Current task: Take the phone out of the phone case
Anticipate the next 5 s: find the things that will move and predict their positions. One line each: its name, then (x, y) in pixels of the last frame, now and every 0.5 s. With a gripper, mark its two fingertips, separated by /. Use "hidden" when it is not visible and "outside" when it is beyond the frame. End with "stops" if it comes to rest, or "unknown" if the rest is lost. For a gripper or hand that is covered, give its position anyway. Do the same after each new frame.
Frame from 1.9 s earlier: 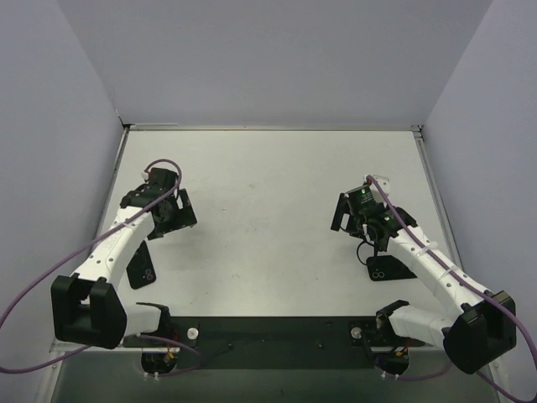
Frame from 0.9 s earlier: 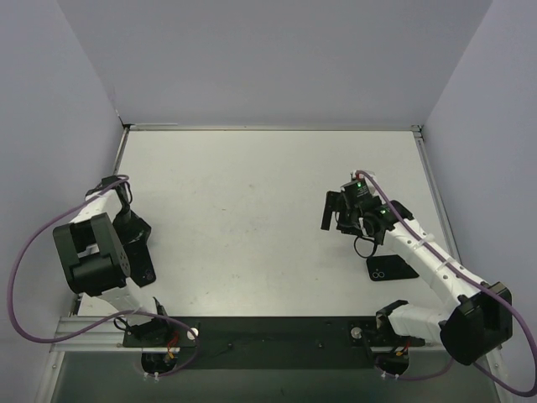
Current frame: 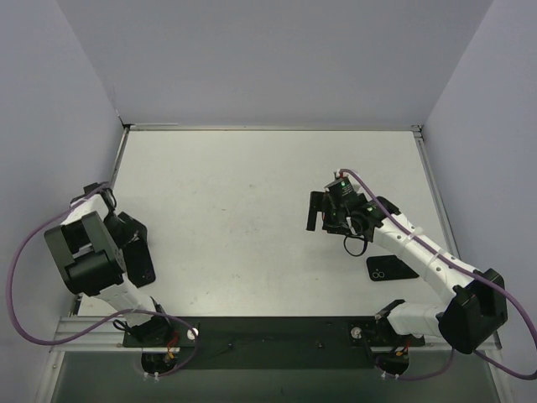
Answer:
purple phone with black screen: (140, 264) (145, 261) (143, 263) (144, 263) (150, 259) (163, 260) (163, 260) (163, 260) (163, 260) (163, 260) (170, 255)
black phone case: (140, 264) (145, 261) (143, 263) (144, 263) (150, 259) (163, 260) (163, 260) (163, 260) (163, 260) (163, 260) (170, 255)
robot's left gripper: (129, 267)/(148, 246) (149, 258)/(174, 244) (129, 271)/(151, 251) (135, 275)/(154, 253) (156, 266)/(182, 253) (169, 245)/(196, 234) (160, 267)/(179, 243) (161, 275)/(177, 251) (168, 272)/(183, 248) (169, 270)/(185, 248) (185, 248)/(206, 234)
robot's right gripper: (309, 225)/(339, 228) (309, 225)/(339, 228) (310, 225)/(339, 228) (311, 226)/(340, 229) (311, 226)/(341, 229) (313, 229)/(342, 232) (313, 230)/(343, 231) (314, 233)/(343, 231) (316, 235)/(346, 233) stops

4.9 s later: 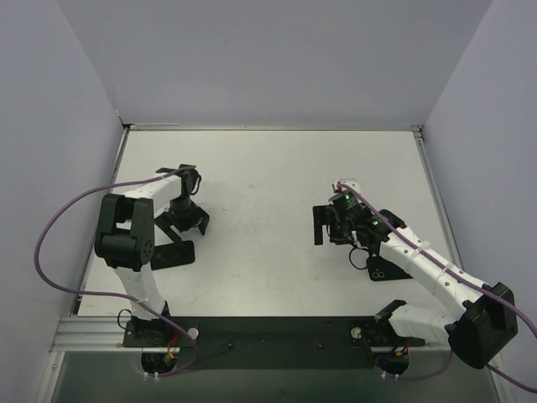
purple phone with black screen: (169, 255) (171, 254) (171, 254) (171, 254) (171, 247) (180, 231) (193, 217) (200, 215) (205, 214) stops
black phone case: (169, 255) (171, 254) (171, 254) (171, 254) (171, 247) (180, 231) (193, 217) (200, 215) (205, 214) stops
robot's left gripper: (183, 250)/(203, 234) (170, 239)/(191, 220) (167, 272)/(181, 247) (166, 271)/(177, 246) (165, 265)/(177, 240) (165, 237)/(188, 223) (181, 220)/(206, 212) (193, 220)/(217, 208) (202, 218)/(223, 201) (203, 224)/(222, 207) (201, 230)/(220, 213)

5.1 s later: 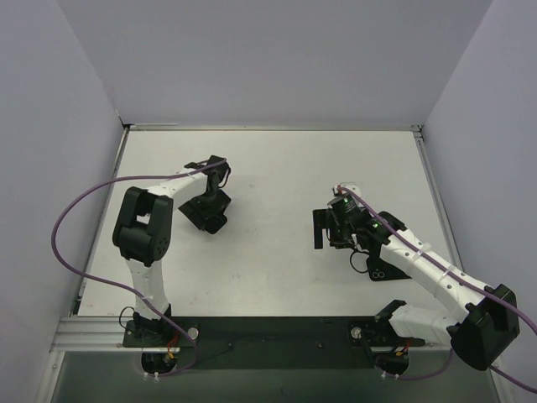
purple phone with black screen: (205, 214) (205, 213) (217, 229) (234, 236) (246, 237) (259, 219) (275, 208) (282, 212) stops
black phone case: (205, 214) (205, 213) (217, 229) (234, 236) (246, 237) (259, 219) (275, 208) (282, 212) stops
robot's left gripper: (202, 230)/(220, 213) (202, 227)/(220, 214) (216, 246)/(238, 237) (231, 254)/(253, 248) (236, 252)/(257, 244) (237, 223)/(255, 215) (232, 212)/(254, 213) (241, 209)/(266, 220) (259, 215)/(281, 228) (270, 221)/(278, 226) (268, 221)/(272, 223)
robot's right gripper: (317, 241)/(347, 238) (315, 240)/(344, 238) (284, 204)/(308, 215) (256, 212)/(269, 223) (246, 231)/(246, 232) (252, 200)/(253, 201) (282, 199)/(283, 200) (290, 205)/(291, 206) (289, 207)/(290, 207) (287, 208)/(288, 209) (276, 197)/(299, 212)

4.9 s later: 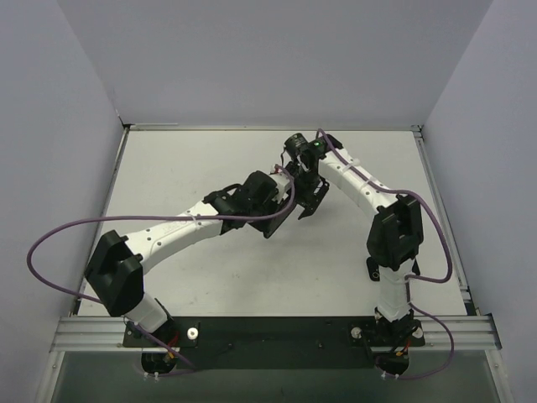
purple phone with black screen: (280, 216) (278, 200) (276, 184) (274, 178) (274, 180) (272, 181) (269, 188) (265, 192) (265, 192) (263, 189) (258, 176)
black phone case: (280, 216) (278, 200) (276, 184) (274, 178) (274, 180) (272, 181) (269, 188) (265, 192) (265, 192) (263, 189) (258, 176)
robot's left gripper: (270, 221)/(274, 224) (253, 208)/(256, 208) (266, 196)/(267, 196) (266, 192)/(266, 191) (266, 195)/(266, 194) (265, 194)/(266, 192) (270, 192)/(271, 188) (272, 193)/(273, 192) (271, 192)/(271, 191) (270, 190)/(270, 189) (268, 186)/(268, 184)
robot's right gripper: (276, 202)/(297, 216) (307, 172)/(326, 187) (298, 169)/(303, 176) (299, 153)/(299, 162) (296, 149)/(295, 155) (280, 158)/(280, 159) (272, 167)/(273, 167) (268, 166)/(269, 170) (282, 159)/(283, 162) (278, 160)/(278, 162) (273, 157)/(273, 157)

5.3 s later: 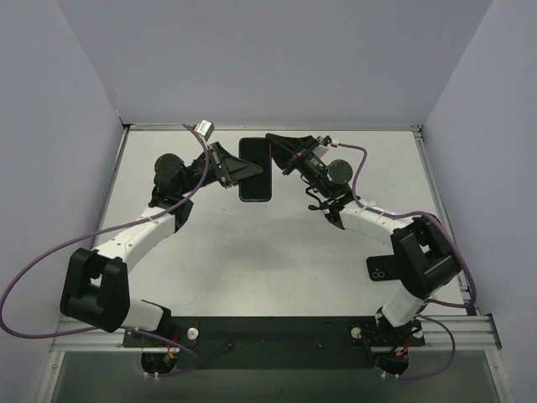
purple phone with black screen: (255, 170) (252, 151) (252, 159) (252, 164) (249, 166) (245, 167) (255, 183) (284, 216) (301, 248) (303, 261) (301, 261)
black phone case: (255, 170) (252, 151) (252, 159) (252, 164) (249, 166) (245, 167) (256, 183) (285, 216) (302, 248) (305, 261) (304, 261)
robot's left gripper: (263, 170)/(263, 168) (261, 149)/(260, 149) (262, 161)/(261, 160) (260, 165)/(259, 164) (258, 165)/(257, 164) (253, 165)/(252, 164) (253, 176)/(252, 175) (271, 191)/(274, 181) (244, 194)/(259, 185) (234, 199)/(252, 189) (234, 203)/(251, 192)
robot's right gripper: (265, 138)/(264, 139) (263, 111)/(262, 112) (268, 125)/(268, 126) (269, 135)/(270, 137) (264, 144)/(265, 147) (255, 147)/(257, 150) (255, 156)/(255, 157) (286, 196)/(287, 197) (308, 226)/(309, 226) (305, 242)/(306, 243) (303, 245)/(304, 245)

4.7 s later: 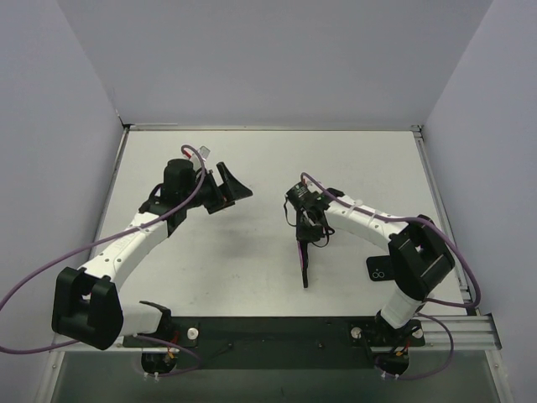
purple phone with black screen: (302, 261) (300, 261) (293, 263) (293, 263) (292, 263) (286, 260) (266, 235) (243, 210) (219, 186) (216, 180) (217, 186)
black phone case: (305, 261) (304, 261) (299, 264) (299, 264) (299, 265) (302, 263) (318, 249) (333, 234) (348, 217) (352, 212) (352, 212)
robot's left gripper: (234, 201)/(251, 191) (234, 204)/(251, 194) (247, 219)/(265, 208) (265, 246)/(281, 228) (272, 254)/(288, 237) (280, 251)/(283, 249) (261, 234)/(262, 232) (230, 183)/(232, 181) (209, 167)/(211, 167) (217, 160)/(219, 161) (226, 174)/(249, 175)
robot's right gripper: (303, 244)/(305, 244) (302, 246)/(304, 246) (297, 255)/(298, 255) (297, 255)/(298, 255) (297, 254)/(297, 254) (296, 253)/(297, 253) (316, 245)/(317, 246) (340, 183)/(353, 191) (382, 211)/(400, 228) (386, 262)/(399, 286) (383, 257)/(394, 284)

